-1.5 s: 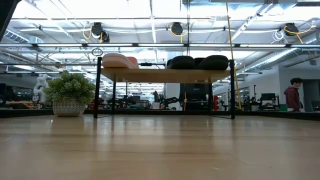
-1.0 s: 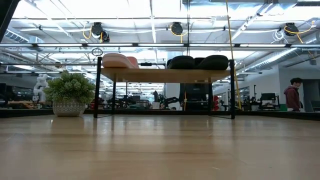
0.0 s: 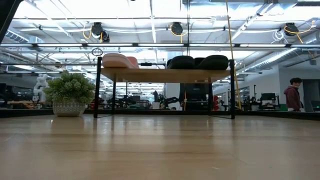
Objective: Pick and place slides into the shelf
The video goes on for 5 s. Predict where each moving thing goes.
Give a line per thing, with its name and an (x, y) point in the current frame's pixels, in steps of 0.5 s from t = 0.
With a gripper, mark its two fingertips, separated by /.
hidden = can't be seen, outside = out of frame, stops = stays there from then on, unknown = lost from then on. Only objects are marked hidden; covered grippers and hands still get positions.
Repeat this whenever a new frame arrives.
pink slide sandal: hidden hidden hidden hidden hidden (153, 15) (151, 21) (148, 29) (146, 37) (147, 44) (148, 48)
robot's right gripper: outside outside outside outside outside (162, 3)/(162, 3) (165, 17)/(165, 17) (158, 26)/(158, 26) (159, 38)/(159, 38) (161, 46)/(161, 46) (163, 54)/(163, 54)

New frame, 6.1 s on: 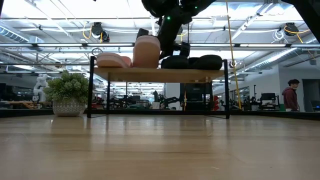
pink slide sandal: (146, 52) (146, 55) (146, 56) (146, 56) (146, 56) (139, 58) (134, 58) stops
pink slide sandal: (114, 60) (114, 60) (114, 60) (113, 60) (113, 60) (107, 60) (102, 60) stops
black slide sandal: (175, 62) (175, 62) (175, 62) (173, 62) (172, 62) (168, 62) (163, 62) stops
black slide sandal: (206, 62) (206, 62) (205, 62) (204, 62) (203, 62) (197, 62) (192, 62) stops
wooden shelf with black legs: (158, 86) (158, 86) (157, 86) (156, 86) (155, 86) (150, 86) (144, 86) stops
robot's left gripper: outside outside outside outside outside outside outside outside outside outside (149, 33)/(150, 30)
robot's right gripper: (158, 58)/(160, 58) (154, 57)/(160, 59) (151, 57)/(158, 59) (150, 56)/(157, 59) (149, 52)/(158, 56) (143, 51)/(153, 57) (138, 50)/(148, 57) (144, 47)/(154, 54) (150, 30)/(159, 37) (169, 16)/(177, 22) (184, 8)/(191, 13)

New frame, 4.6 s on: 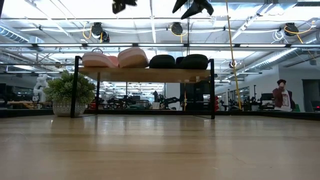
robot's left gripper: (135, 4)/(135, 0) (149, 37)/(151, 34) (146, 47)/(147, 44) (148, 62)/(150, 59) (148, 9)/(150, 6) outside outside outside outside outside outside
robot's right gripper: (173, 13)/(180, 19) (185, 8)/(192, 14) (185, 9)/(192, 14) (185, 9)/(192, 14) (186, 10)/(193, 15) (199, 2)/(206, 6) outside outside outside outside outside/(237, 12)

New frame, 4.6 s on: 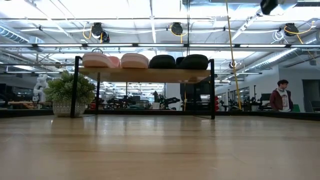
robot's left gripper: outside outside (56, 2)/outside (65, 17)/(62, 11) (64, 2)/outside (65, 14)/(62, 8) (57, 6)/outside outside (51, 1)/outside (48, 6)/outside (46, 5)/outside
robot's right gripper: outside (240, 7)/(235, 21) (236, 23)/(234, 34) (240, 20)/(237, 31) (243, 21)/(238, 33) (245, 25)/(238, 36) (246, 21)/(239, 33) (246, 22)/(239, 34) (247, 18)/(240, 30) stops

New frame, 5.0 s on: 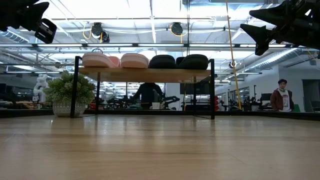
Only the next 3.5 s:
robot's left gripper: (46, 5)/outside (51, 21)/(43, 15) (57, 23)/(50, 17) stops
robot's right gripper: (247, 19)/(240, 31) (249, 20)/(241, 32) (240, 39)/(236, 48) (240, 44)/(237, 53) stops

